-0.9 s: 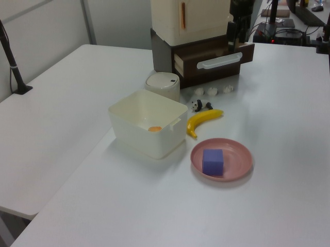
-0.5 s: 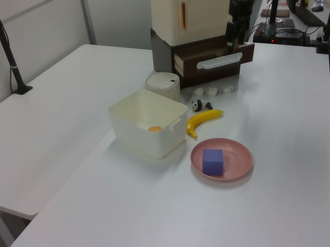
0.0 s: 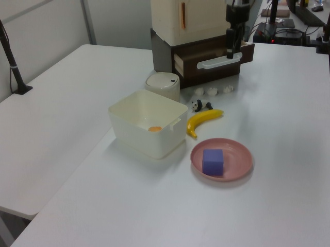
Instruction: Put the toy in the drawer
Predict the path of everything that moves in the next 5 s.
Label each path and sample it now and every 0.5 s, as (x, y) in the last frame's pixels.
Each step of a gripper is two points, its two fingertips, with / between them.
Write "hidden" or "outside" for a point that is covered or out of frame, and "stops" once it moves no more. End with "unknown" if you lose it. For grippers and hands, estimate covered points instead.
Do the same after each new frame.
panda toy: (202, 105) (202, 105) (202, 105) (202, 105) (202, 105) (201, 105) (203, 89) (208, 62) (211, 43) (211, 48) (210, 55)
gripper: (237, 49)/(230, 57) (223, 68)/(221, 77) (211, 82)/(211, 93) (209, 88)/(210, 99) (209, 97)/(211, 107) (207, 102)/(208, 109) (204, 88)/(205, 94) (213, 62)/(214, 68) (217, 34)/(218, 40) (216, 49)/(217, 55) (214, 39)/(215, 53)

